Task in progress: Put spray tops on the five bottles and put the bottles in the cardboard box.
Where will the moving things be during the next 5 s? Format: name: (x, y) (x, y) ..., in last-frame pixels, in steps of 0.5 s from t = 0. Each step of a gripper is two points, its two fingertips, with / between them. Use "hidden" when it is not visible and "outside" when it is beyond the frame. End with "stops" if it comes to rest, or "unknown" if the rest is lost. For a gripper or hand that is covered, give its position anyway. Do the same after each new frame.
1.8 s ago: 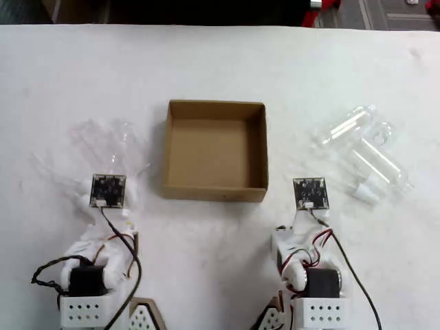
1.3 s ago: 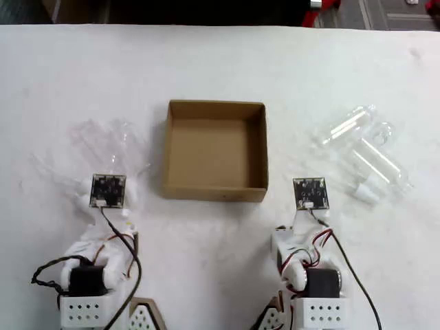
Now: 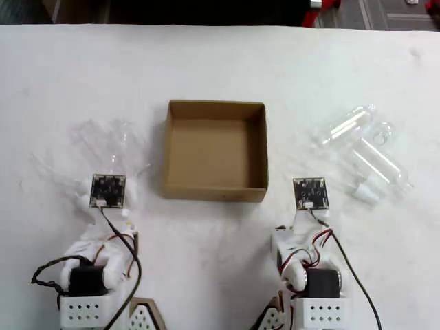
left gripper: (110, 208)/(115, 209) (110, 208)/(115, 209) (110, 208)/(115, 209) (110, 208)/(115, 209) (109, 206)/(115, 207) (109, 204)/(114, 204) (107, 200)/(112, 201) (98, 196)/(103, 196) (88, 193)/(94, 192) stops

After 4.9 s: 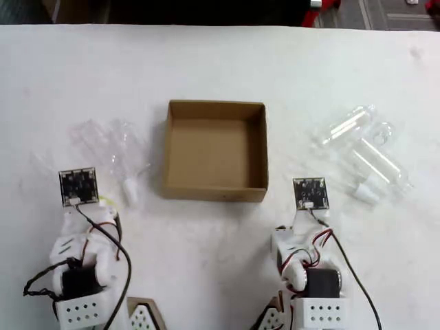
left gripper: (87, 192)/(92, 191) (87, 192)/(92, 191) (87, 192)/(92, 191) (87, 192)/(92, 191) (87, 192)/(92, 191) (87, 192)/(92, 191) (87, 192)/(93, 191) (88, 191)/(93, 191) (80, 185)/(86, 184) (61, 170)/(67, 168) (34, 153)/(41, 155)
right gripper: (299, 214)/(305, 214) (299, 214)/(305, 214) (299, 214)/(305, 214) (299, 214)/(305, 214) (299, 214)/(305, 214) (299, 214)/(305, 214) (299, 214)/(305, 214) (299, 214)/(305, 214) (296, 215)/(301, 215) (287, 217)/(293, 217) (285, 211)/(292, 211)

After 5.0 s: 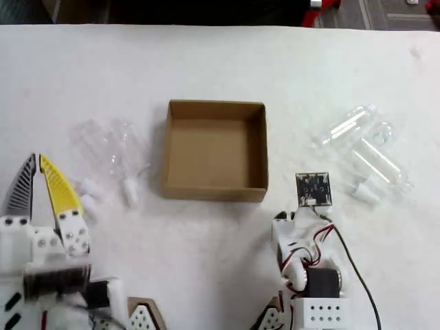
left gripper: (34, 153)/(41, 155) (71, 111)/(81, 113) (90, 118)/(98, 120) (122, 136)/(129, 138) (123, 145)/(129, 146) (122, 148)/(129, 149) (123, 150)/(133, 150) (125, 151)/(142, 152) (127, 143)/(145, 144) (124, 121)/(143, 123) (106, 110)/(134, 103)
right gripper: (285, 211)/(292, 211) (263, 214)/(269, 213) (265, 173)/(273, 168) (258, 154)/(266, 150) (239, 154)/(246, 152) (245, 158)/(251, 156) (255, 156)/(261, 154) stops

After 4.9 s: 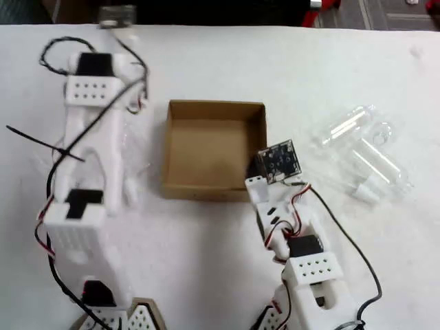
clear plastic bottle: (129, 146) (129, 146) (128, 146) (130, 138) (135, 125) (140, 112) (165, 92) (178, 135) (194, 127) (201, 115) (190, 115)
left gripper: (112, 110)/(136, 107) (99, 123)/(129, 109) (100, 134)/(127, 119) (108, 122)/(133, 110) (118, 100)/(144, 93) (129, 79)/(154, 76) (152, 40)/(178, 39) (173, 74)/(198, 79) (189, 74)/(209, 80) (197, 74)/(214, 79) (189, 81)/(205, 86)
right gripper: (255, 156)/(261, 154) (251, 159)/(258, 157) (250, 159)/(256, 157) (250, 159)/(256, 157) (250, 159)/(256, 157) (250, 159)/(256, 157) (250, 159)/(256, 157) (250, 159)/(256, 157) (251, 159)/(258, 157) (259, 153)/(266, 151) (266, 148)/(272, 146)

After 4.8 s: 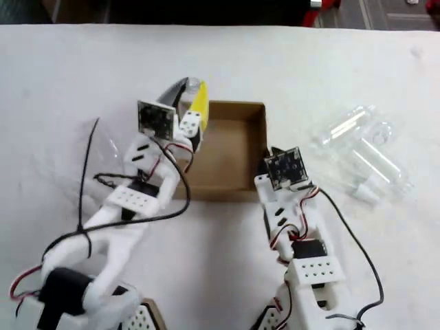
left gripper: (188, 77)/(203, 81) (192, 88)/(207, 92) (188, 88)/(203, 93) (186, 81)/(201, 85) (186, 80)/(202, 84) (186, 82)/(204, 86) (186, 83)/(205, 87) (179, 82)/(202, 85) (146, 69)/(176, 67) (113, 56)/(151, 50) (62, 116)/(95, 120)

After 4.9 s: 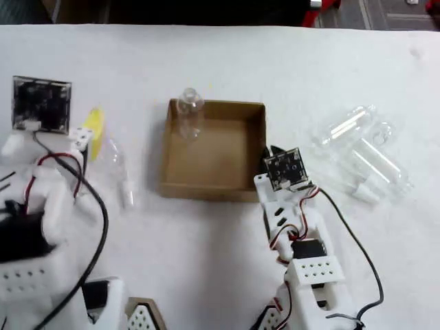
left gripper: (60, 110)/(98, 108) (66, 142)/(86, 168) (73, 124)/(92, 144) (73, 111)/(96, 119) (86, 110)/(106, 123) (102, 112)/(118, 134) (118, 114)/(129, 144) (108, 128)/(115, 159) (109, 133)/(114, 162) (111, 133)/(116, 162) (112, 136)/(118, 164)

